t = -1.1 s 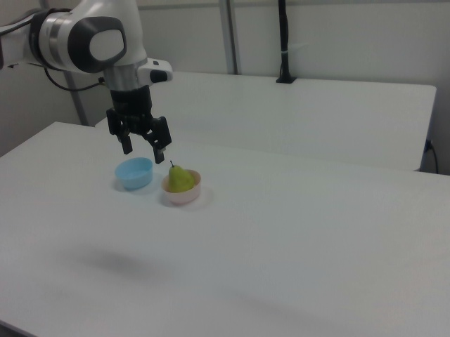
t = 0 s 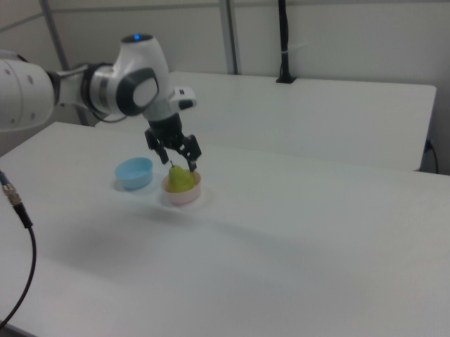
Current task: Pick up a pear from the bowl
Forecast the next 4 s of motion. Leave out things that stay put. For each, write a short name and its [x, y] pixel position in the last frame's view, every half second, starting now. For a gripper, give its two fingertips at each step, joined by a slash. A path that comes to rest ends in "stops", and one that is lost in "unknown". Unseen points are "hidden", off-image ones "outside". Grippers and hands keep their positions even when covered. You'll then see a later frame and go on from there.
green pear: [181, 180] [182, 179] [183, 177] [179, 171] [166, 156] [164, 170] [169, 200] [172, 225] [172, 225]
gripper: [193, 169]/[167, 162] [192, 181]/[168, 175] [193, 185]/[171, 179] [191, 163]/[172, 159] [175, 145]/[153, 139] [170, 185]/[146, 179] [178, 218]/[155, 215] [182, 212]/[153, 209] [169, 167]/[139, 162]

